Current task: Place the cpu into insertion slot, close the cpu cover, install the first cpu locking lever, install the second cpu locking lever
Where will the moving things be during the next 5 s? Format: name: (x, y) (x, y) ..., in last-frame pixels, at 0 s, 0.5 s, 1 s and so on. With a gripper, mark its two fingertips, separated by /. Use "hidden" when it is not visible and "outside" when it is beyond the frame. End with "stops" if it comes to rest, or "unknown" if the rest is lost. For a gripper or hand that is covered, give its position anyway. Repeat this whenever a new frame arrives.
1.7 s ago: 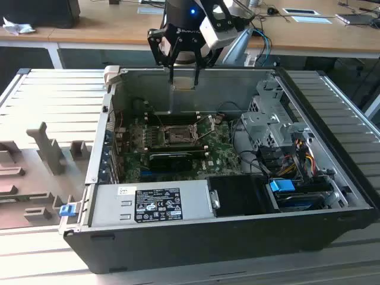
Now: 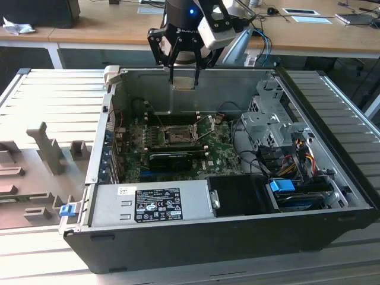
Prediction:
silver cpu chip: (183, 84) (183, 84) (183, 84) (183, 84) (184, 84) (184, 85) (184, 87) (184, 89) (184, 90) stops
gripper: (194, 88)/(173, 88) (194, 88)/(173, 88) (194, 89)/(173, 87) (195, 89)/(174, 87) (195, 90)/(174, 87) (196, 91)/(176, 87) (197, 92)/(177, 87) (197, 94)/(177, 89) (197, 98)/(178, 91) (197, 100)/(179, 93) (197, 101)/(179, 93)

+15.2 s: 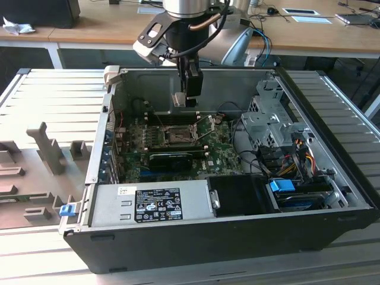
silver cpu chip: (182, 99) (182, 102) (182, 106) (182, 110) (181, 113) (180, 117) (180, 120) stops
gripper: (191, 112)/(187, 99) (191, 115)/(186, 102) (191, 119)/(187, 106) (191, 123)/(187, 110) (190, 126)/(187, 113) (189, 131)/(186, 118) (188, 134)/(186, 121) stops

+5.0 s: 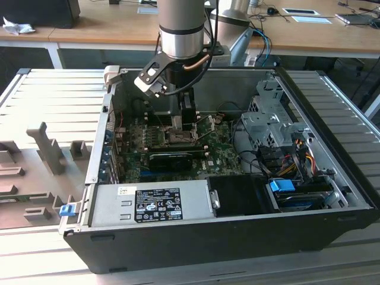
silver cpu chip: (180, 122) (180, 123) (180, 123) (180, 124) (179, 125) (179, 126) (178, 127) (178, 129) (177, 130) stops
gripper: (188, 135)/(186, 122) (188, 136)/(186, 123) (188, 136)/(186, 123) (188, 137)/(186, 124) (188, 137)/(185, 124) (187, 137)/(185, 124) (185, 138)/(183, 126) (183, 141)/(181, 128) (183, 143)/(181, 131) stops

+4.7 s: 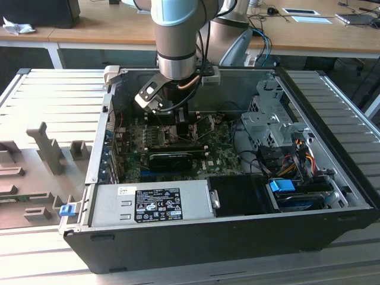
gripper: (184, 144)/(182, 132) (183, 146)/(182, 134) (183, 146)/(182, 134) (184, 146)/(182, 132) (183, 143)/(182, 133) (183, 139)/(183, 136) (183, 137)/(183, 137) stops

